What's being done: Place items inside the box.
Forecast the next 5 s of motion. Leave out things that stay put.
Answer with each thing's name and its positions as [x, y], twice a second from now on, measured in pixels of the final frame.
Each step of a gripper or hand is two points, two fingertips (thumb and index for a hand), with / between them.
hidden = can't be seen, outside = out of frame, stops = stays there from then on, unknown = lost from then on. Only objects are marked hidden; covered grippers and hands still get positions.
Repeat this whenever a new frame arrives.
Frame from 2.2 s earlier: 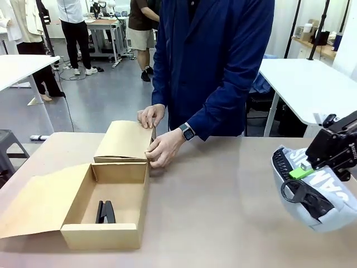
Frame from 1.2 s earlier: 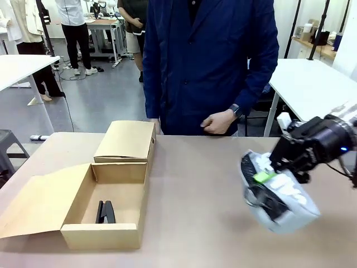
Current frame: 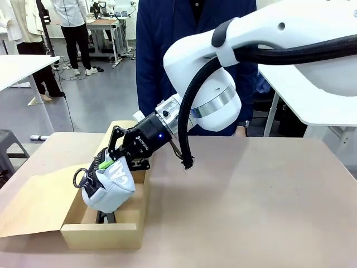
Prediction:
light blue pencil case: [108, 181] [101, 185] [101, 197] [100, 196] [99, 194] [100, 192] stops
hand on the right: [234, 140]/[236, 148] [234, 141]/[237, 149] [239, 142]/[241, 150] [249, 142]/[251, 150] [250, 142]/[252, 150] [247, 141]/[249, 149] [245, 141]/[248, 149] stops
robot's right gripper: [103, 172]/[101, 170] [100, 173]/[98, 172] [101, 188]/[99, 187] [106, 190]/[91, 182] [112, 190]/[88, 177] [115, 183]/[89, 168] [147, 168]/[119, 149] [193, 154]/[175, 124] [201, 138]/[187, 105] [316, 123]/[336, 82] [332, 171]/[347, 137]

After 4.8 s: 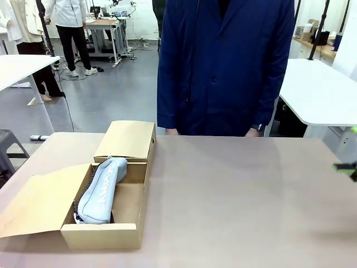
robot's left gripper: outside outside outside outside/[11, 124] [34, 151]/[53, 142] [33, 173]/[41, 146] [36, 175]/[45, 149] [33, 181]/[42, 157] [17, 185]/[28, 164] [8, 197]/[20, 176] [8, 204]/[21, 183]

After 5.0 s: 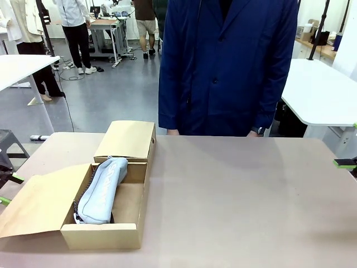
cardboard box with hinged lid: [89, 205] [89, 205] [88, 203] [88, 201] [95, 202] [102, 202] [110, 203] stops
hand on the left: [179, 143]/[175, 151] [179, 143]/[175, 151] [179, 143]/[174, 151] [178, 143]/[174, 151] [179, 143]/[175, 151] [180, 143]/[175, 151] [180, 143]/[176, 151] [183, 143]/[178, 151] [186, 142]/[181, 150] [187, 141]/[182, 149] [185, 139]/[181, 148]
hand on the right: [245, 143]/[248, 151] [245, 143]/[248, 151] [245, 143]/[247, 151] [245, 143]/[247, 151] [246, 144]/[248, 152] [246, 144]/[249, 152] [247, 144]/[249, 152] [250, 144]/[252, 152] [253, 144]/[255, 152] [251, 142]/[254, 150] [248, 141]/[250, 149]
robot's left gripper: [8, 204]/[21, 183] [18, 206]/[32, 185] [33, 208]/[48, 187] [43, 195]/[58, 174] [44, 179]/[60, 154] [87, 171]/[95, 145] [109, 188]/[118, 163] [118, 190]/[127, 165] [113, 192]/[123, 167] [59, 173]/[72, 163] [36, 143]/[44, 151]

